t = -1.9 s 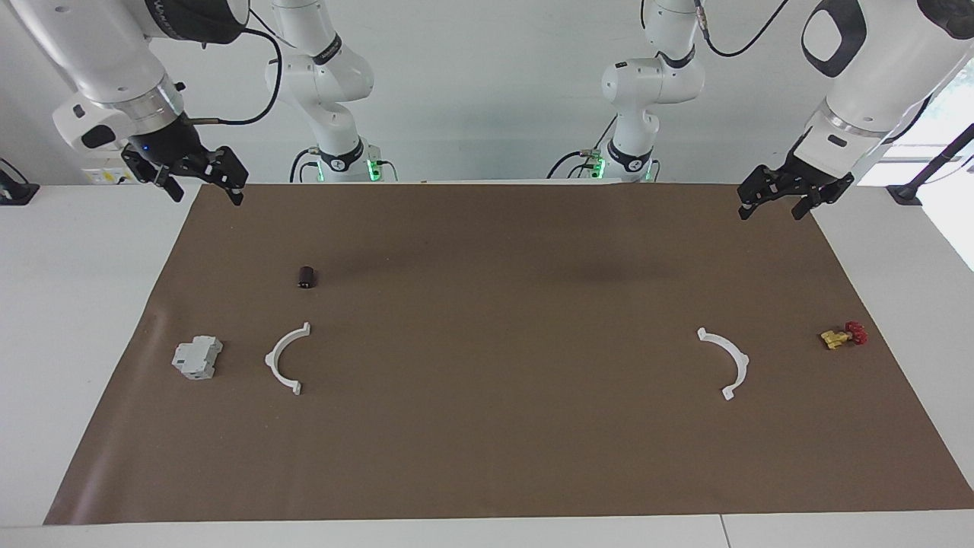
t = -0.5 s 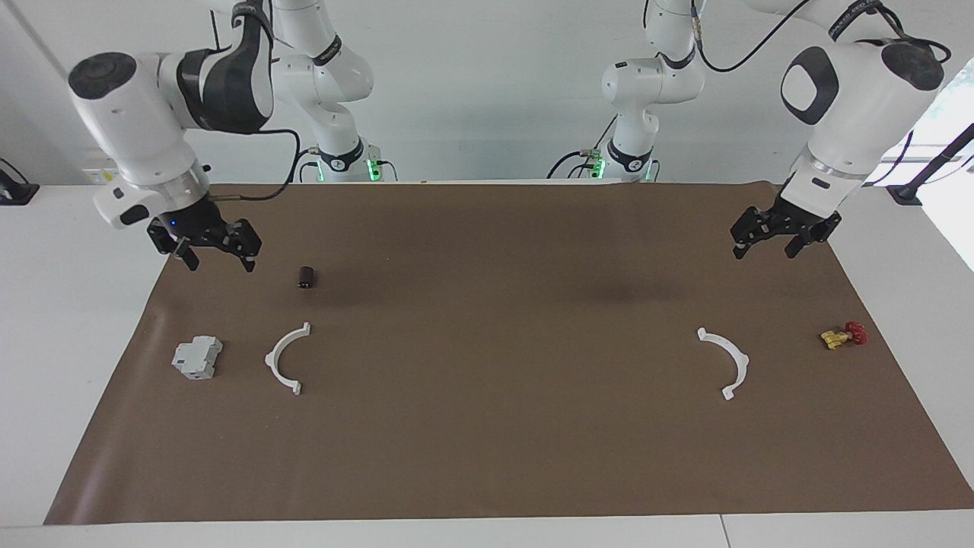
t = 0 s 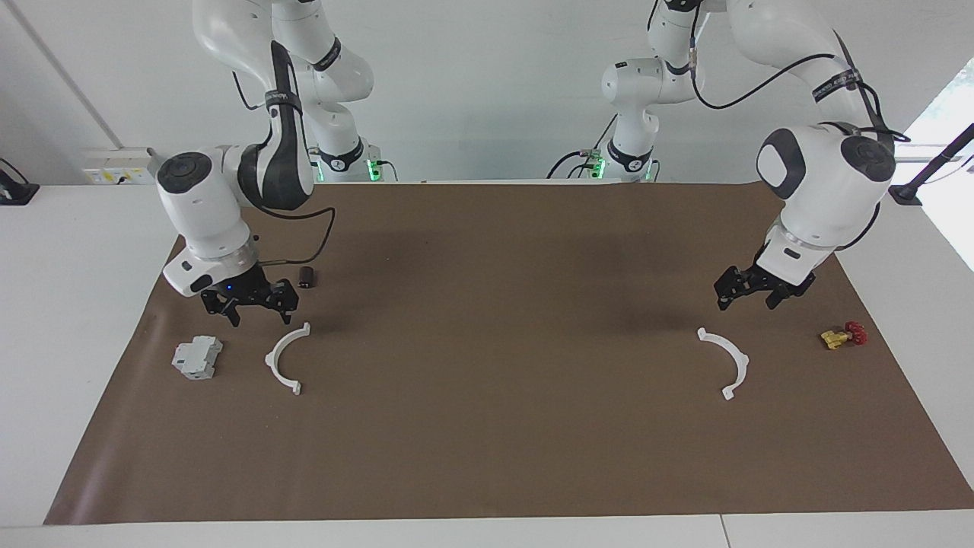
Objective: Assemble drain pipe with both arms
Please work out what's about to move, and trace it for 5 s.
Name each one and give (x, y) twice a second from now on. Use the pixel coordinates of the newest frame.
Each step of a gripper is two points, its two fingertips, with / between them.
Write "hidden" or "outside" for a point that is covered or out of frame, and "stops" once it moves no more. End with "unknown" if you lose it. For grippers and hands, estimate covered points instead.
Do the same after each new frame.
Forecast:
white half-ring pipe clamp: (286, 358) (286, 358) (286, 358) (286, 358) (286, 358) (292, 352) (421, 339) (468, 344) (483, 344) stops
white half-ring pipe clamp: (727, 361) (727, 361) (727, 361) (727, 361) (729, 364) (738, 355) (733, 352) (729, 351) (690, 349) (629, 343) (569, 339)
robot's left gripper: (725, 308)/(769, 306) (730, 347)/(773, 343) (733, 365)/(773, 360) (736, 367)/(764, 364) (745, 367)/(754, 366) (753, 358)/(763, 357) (750, 358)/(760, 358) (744, 358)/(754, 359) (717, 358)/(727, 359) (645, 350)/(655, 350) (581, 345)/(590, 346)
robot's right gripper: (238, 324)/(285, 322) (253, 356)/(288, 354) (259, 364)/(290, 357) (256, 365)/(285, 359) (261, 367)/(284, 362) (274, 361)/(283, 359) (408, 345)/(418, 344) (453, 351)/(462, 350) (468, 351)/(477, 350) (408, 337)/(452, 332) (219, 250)/(271, 250)

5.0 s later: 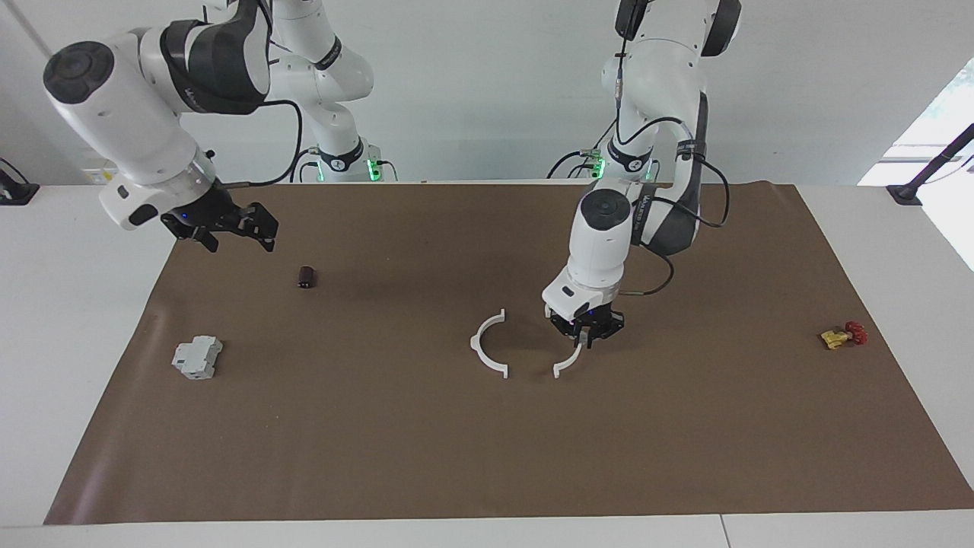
white half-ring pipe clamp: (566, 339) (544, 345) (533, 344) (528, 344) stops
robot's left gripper: (578, 346)/(588, 346) (553, 353)/(563, 354) (542, 352)/(552, 353) (539, 351)/(548, 353) (537, 352)/(546, 354) (531, 349)/(540, 351) (531, 351)/(540, 352) (531, 351)/(540, 353) (531, 351)/(540, 352) (520, 347)/(553, 353) (567, 333)/(612, 334)
robot's right gripper: (216, 247)/(268, 246) (201, 230)/(255, 232) (211, 231)/(263, 232) (210, 233)/(262, 234) (210, 233)/(263, 233) (210, 233)/(263, 233) (210, 234)/(263, 233) (210, 234)/(263, 233) (208, 232)/(261, 232) (197, 210)/(253, 210) (197, 210)/(252, 210)

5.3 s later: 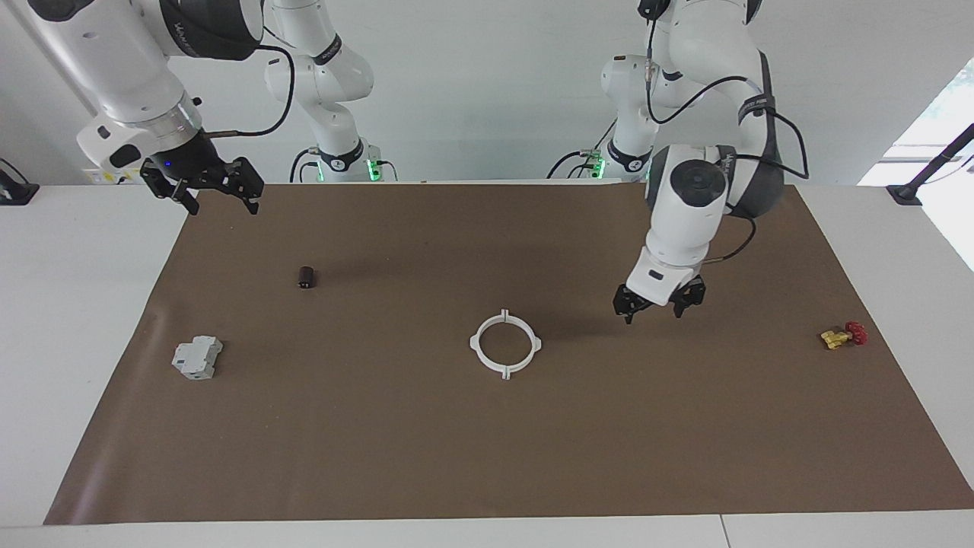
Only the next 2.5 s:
robot's left gripper: (633, 321)/(678, 315) (722, 301)/(766, 293) (762, 252)/(809, 246) (772, 234)/(820, 229) (769, 229)/(815, 224) (765, 221)/(812, 216)

